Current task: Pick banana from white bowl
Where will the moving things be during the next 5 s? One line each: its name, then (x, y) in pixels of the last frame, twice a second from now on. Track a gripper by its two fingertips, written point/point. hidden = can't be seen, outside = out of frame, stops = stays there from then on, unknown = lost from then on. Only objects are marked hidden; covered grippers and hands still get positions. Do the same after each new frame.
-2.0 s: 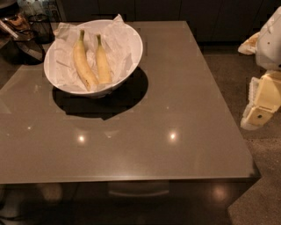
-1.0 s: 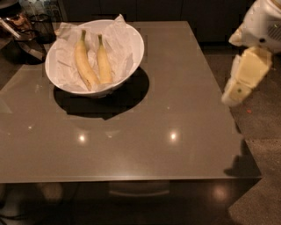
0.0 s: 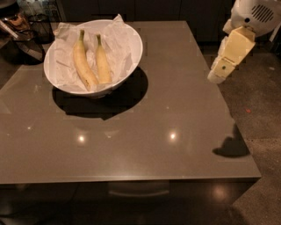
robot gripper: (213, 81)/(224, 29) (207, 95)/(217, 40) (178, 102)/(192, 41) (158, 91)/(174, 34) (139, 79)/(156, 27) (123, 71)/(141, 22) (105, 61)/(125, 16) (85, 53)/(115, 15) (75, 50)/(108, 17) (69, 49)/(102, 20) (68, 51)/(100, 27)

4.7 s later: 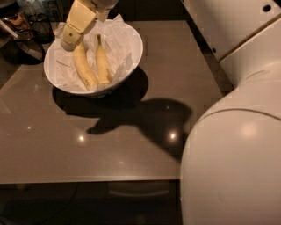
robot gripper: (67, 48)/(101, 21) (69, 52)/(100, 30) (71, 57)/(99, 40) (73, 61)/(100, 48) (75, 65)/(105, 52) (77, 68)/(109, 55) (79, 70)/(111, 59) (83, 72)/(112, 62) (88, 72)/(111, 65) (92, 72)/(111, 67) (93, 73)/(111, 68)

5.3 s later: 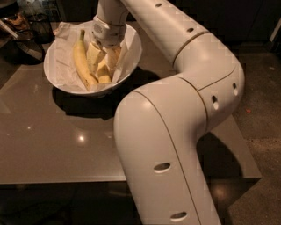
yellow banana: (103, 64) (103, 64) (102, 65) (102, 65) (102, 65) (101, 66) (100, 66) (99, 62) (100, 58) (102, 54) (104, 50)
robot gripper: (93, 74)/(112, 69) (94, 76)/(111, 72) (94, 77)/(111, 73) (94, 77)/(110, 73) (94, 77)/(110, 73) (96, 76)/(110, 72) (96, 76)/(109, 71) (98, 71)/(110, 67) (99, 67)/(110, 62) (99, 62)/(110, 57) (98, 57)/(110, 51)

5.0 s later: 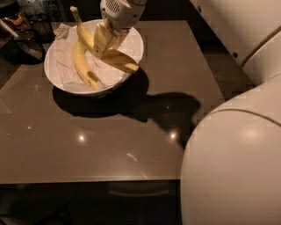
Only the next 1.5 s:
yellow banana: (104, 50) (95, 50) (86, 51) (77, 55)
robot gripper: (98, 57)/(110, 51) (90, 58)/(102, 52) (81, 60)/(93, 53) (73, 64)/(85, 57)

